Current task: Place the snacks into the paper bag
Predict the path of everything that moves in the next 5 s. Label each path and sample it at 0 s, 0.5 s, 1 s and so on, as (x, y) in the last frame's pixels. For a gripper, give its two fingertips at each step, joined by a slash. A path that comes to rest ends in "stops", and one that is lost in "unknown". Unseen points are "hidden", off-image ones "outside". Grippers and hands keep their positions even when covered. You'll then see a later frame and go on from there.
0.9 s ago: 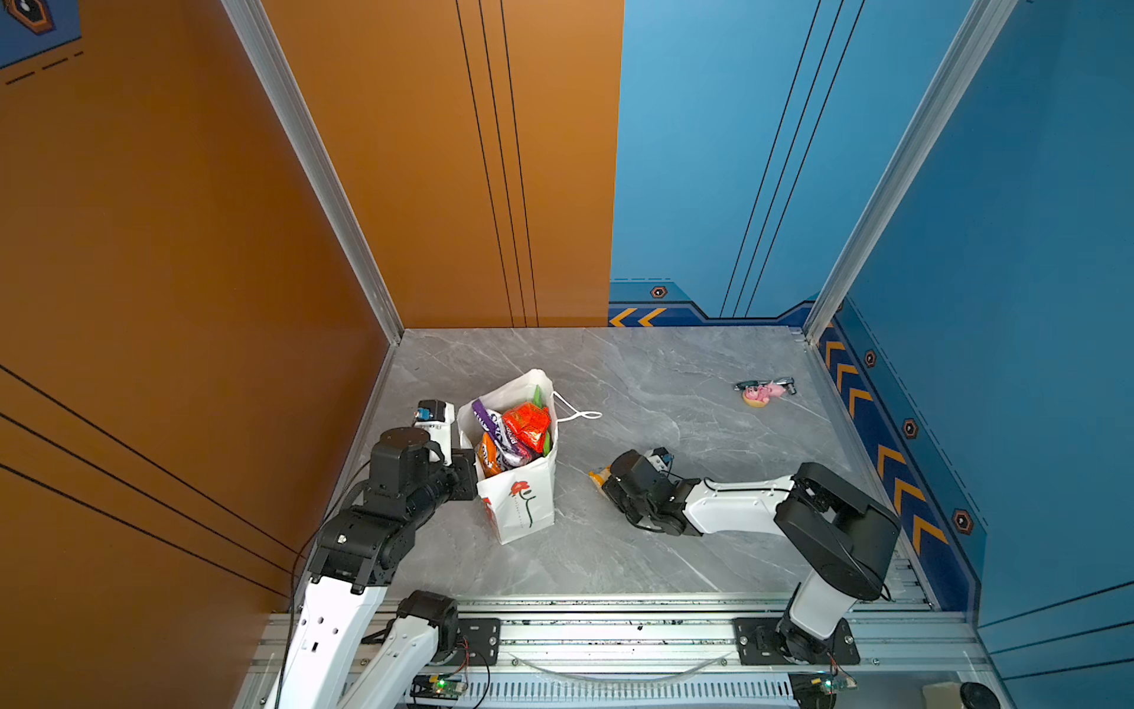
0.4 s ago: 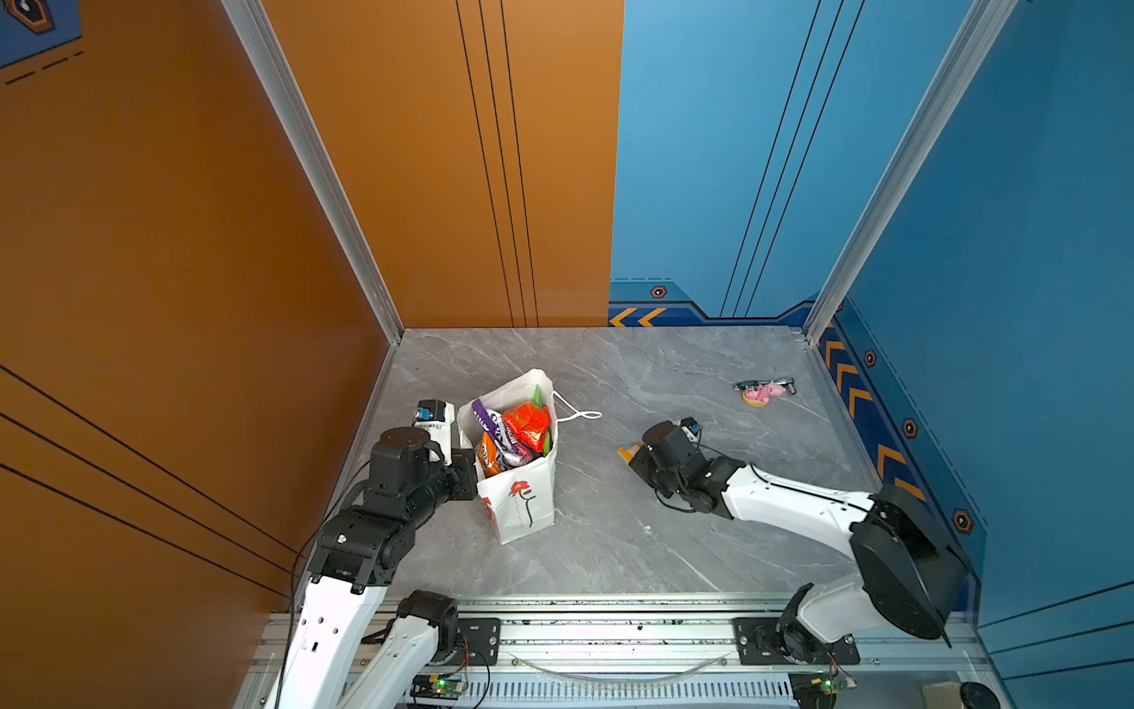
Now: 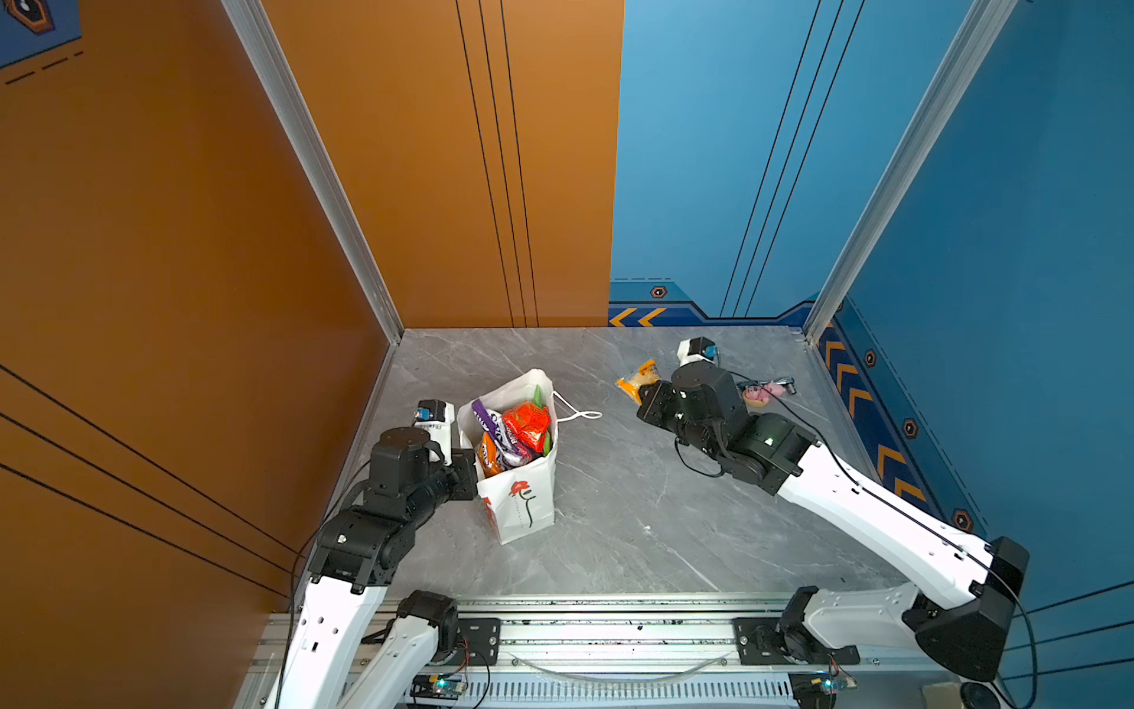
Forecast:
small orange snack packet: (638, 379) hidden hidden hidden hidden hidden (532, 438) (547, 437) (587, 435) (626, 432) (647, 430)
white paper bag with red flower: (512, 457) (512, 457) (512, 457) (512, 457) (512, 457) (512, 457) (512, 457) (527, 454) (566, 447) (604, 439) (626, 434)
robot's left gripper: (475, 451)/(475, 451) (475, 452)/(475, 451) (475, 451)/(475, 451) (474, 452)/(475, 452) (474, 452)/(475, 452) (474, 452)/(475, 452) (474, 452)/(475, 452) (476, 451)/(476, 451) (524, 422)/(524, 422) (594, 407)/(594, 407) (597, 400)/(600, 400)
robot's right gripper: (641, 391)/(644, 392) (563, 408)/(567, 407) (527, 426)/(531, 424) (514, 437)/(538, 424) (512, 430)/(548, 411) (533, 402)/(567, 390) (530, 407)/(553, 400) (536, 409)/(538, 408) (584, 396)/(587, 395) (657, 400)/(659, 400) (651, 388)/(668, 390)

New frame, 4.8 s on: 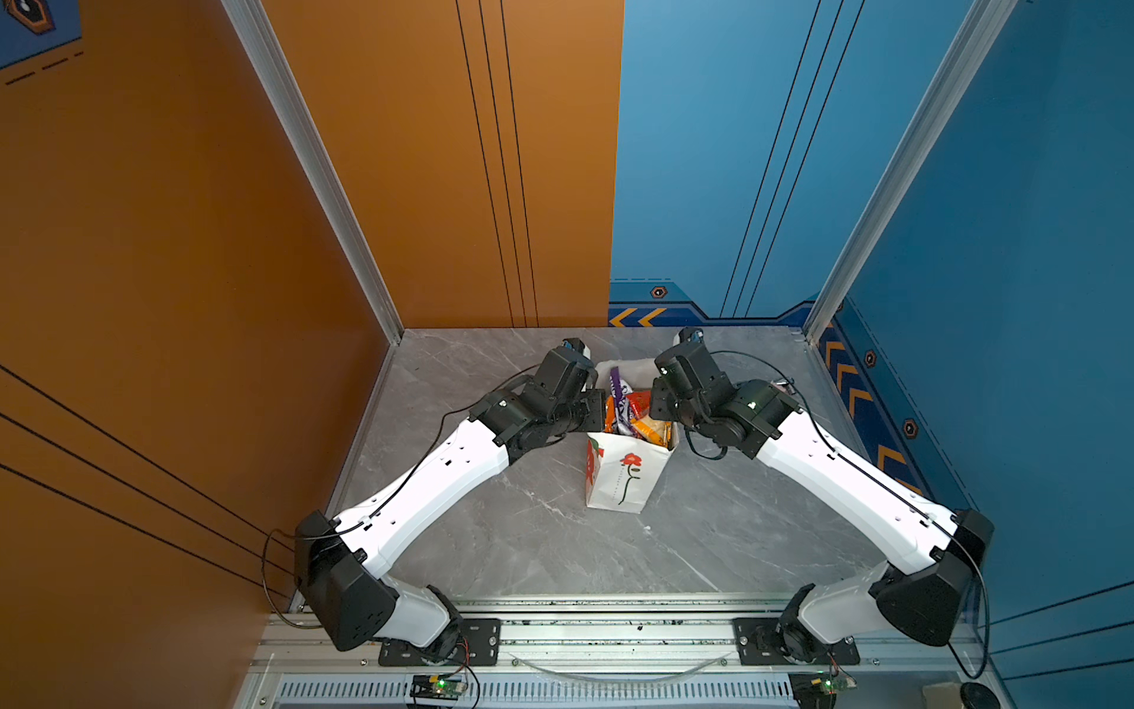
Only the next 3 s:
robot's left gripper: (600, 404)/(600, 404) (578, 381)/(595, 380) (509, 370)/(556, 367) (432, 440)/(480, 421) (445, 436)/(491, 431) (444, 432)/(487, 431) (437, 429)/(479, 424)
robot's right gripper: (656, 391)/(671, 393) (647, 386)/(669, 388) (689, 368)/(730, 372) (776, 419)/(826, 438) (760, 444)/(811, 457) (747, 436)/(795, 440) (732, 434)/(777, 435)

